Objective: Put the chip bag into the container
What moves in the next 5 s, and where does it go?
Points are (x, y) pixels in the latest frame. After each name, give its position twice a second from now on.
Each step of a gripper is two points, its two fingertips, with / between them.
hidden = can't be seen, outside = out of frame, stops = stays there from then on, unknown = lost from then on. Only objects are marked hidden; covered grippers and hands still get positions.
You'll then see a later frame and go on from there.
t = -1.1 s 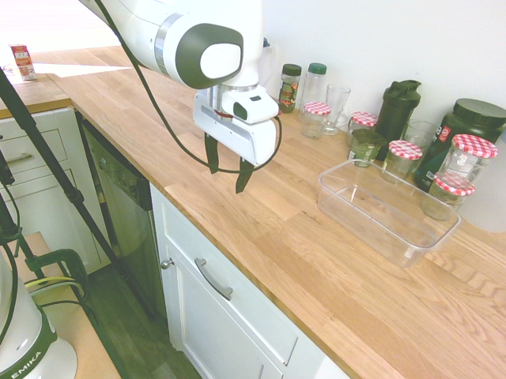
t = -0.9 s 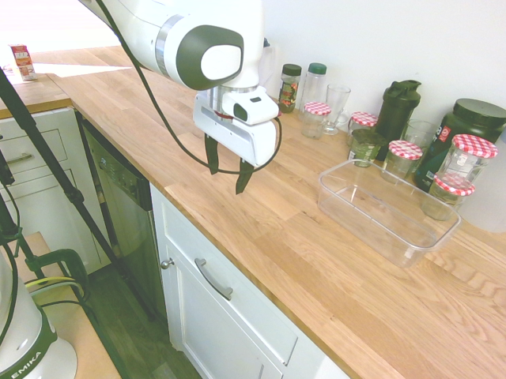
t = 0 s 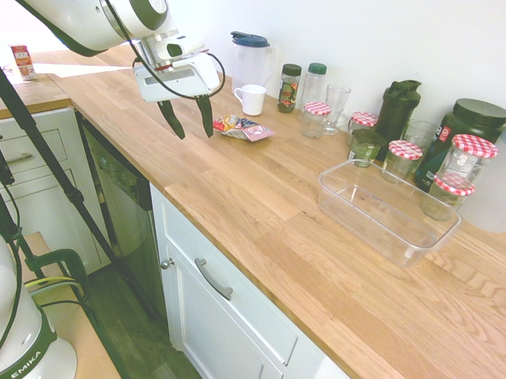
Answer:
BBQ chip bag: (241, 128) (241, 128) (241, 128) (241, 128) (241, 128) (242, 128) (242, 127) (238, 116) (232, 78) (268, 71) (307, 69)
gripper: (210, 132)/(184, 134) (203, 120)/(181, 130) (211, 116)/(190, 128) (214, 115)/(196, 130) (222, 114)/(205, 129) (226, 118)/(214, 130) (223, 122)/(217, 128) (219, 103)/(219, 103) (220, 53)/(220, 53) (253, 23)/(253, 23) (305, 47)/(305, 47)

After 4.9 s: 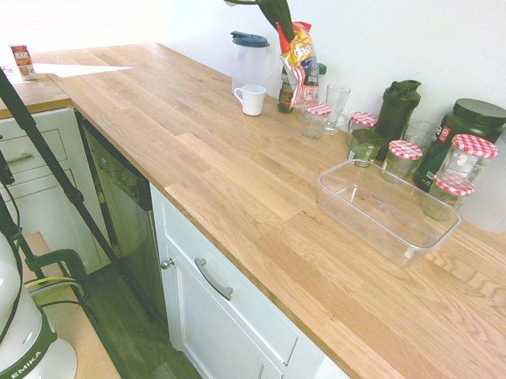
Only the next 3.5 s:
BBQ chip bag: (299, 65) (350, 99) (367, 135) (366, 162) (368, 181) (369, 186) (370, 193) (369, 208)
gripper: (298, 42)/(298, 42) (351, 70)/(351, 70) (365, 112)/(365, 112) (364, 141)/(364, 141) (361, 157)/(361, 157) (361, 158)/(360, 158) (367, 160)/(353, 155) (373, 141)/(342, 131)

